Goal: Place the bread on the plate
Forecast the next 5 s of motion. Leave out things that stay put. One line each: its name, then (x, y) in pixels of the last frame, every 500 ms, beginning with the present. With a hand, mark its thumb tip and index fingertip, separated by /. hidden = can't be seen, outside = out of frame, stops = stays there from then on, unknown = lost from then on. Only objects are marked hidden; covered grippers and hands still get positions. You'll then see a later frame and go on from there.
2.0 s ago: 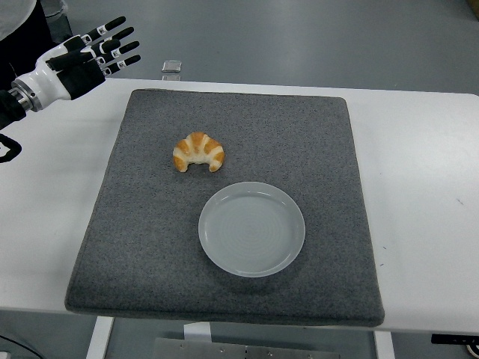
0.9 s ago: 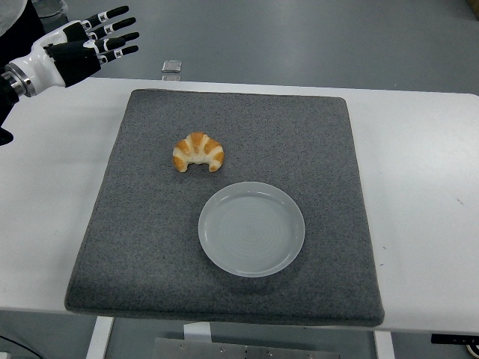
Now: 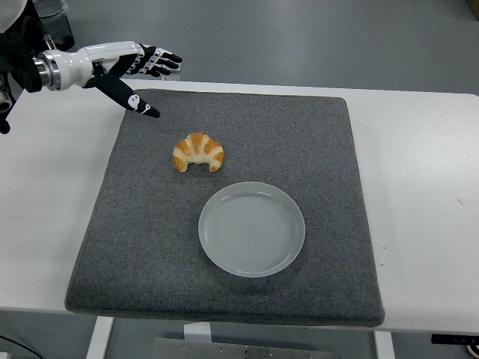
croissant: (198, 152) (198, 152) (198, 152) (198, 152) (199, 152) (201, 153) (180, 132) (170, 88) (179, 68) (222, 68) (261, 91)
black and white robot hand: (159, 115)/(181, 60) (177, 140)/(203, 86) (192, 156)/(217, 104) (199, 166)/(222, 116) (202, 170)/(223, 137) (209, 166)/(224, 144) (187, 144)/(205, 128) (178, 102)/(197, 82) (188, 85)/(210, 64) (229, 87)/(257, 66) (266, 110)/(297, 91)

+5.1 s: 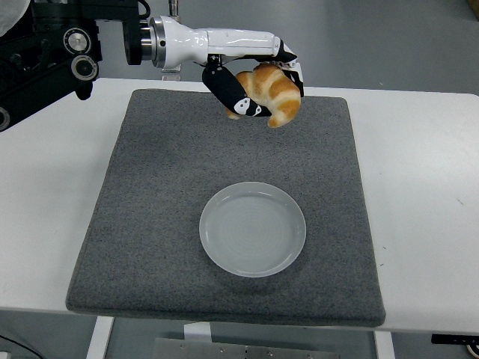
croissant: (266, 94) (263, 146) (259, 182) (256, 205) (252, 218) (250, 221) stops
black and white robot hand: (270, 114)/(302, 94) (266, 163)/(298, 148) (262, 198)/(291, 185) (258, 219)/(286, 208) (254, 231)/(281, 221) (251, 234)/(279, 224) (250, 234)/(277, 223) (247, 236)/(283, 216) (246, 222)/(292, 184) (240, 167)/(281, 110) (208, 88)/(230, 32)

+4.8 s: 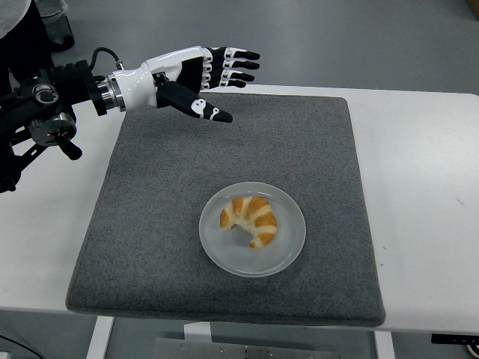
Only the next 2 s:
black and white robot hand: (231, 119)/(259, 56) (178, 47)/(192, 1) (148, 26)/(153, 0) (121, 18)/(124, 0) (113, 24)/(117, 6)

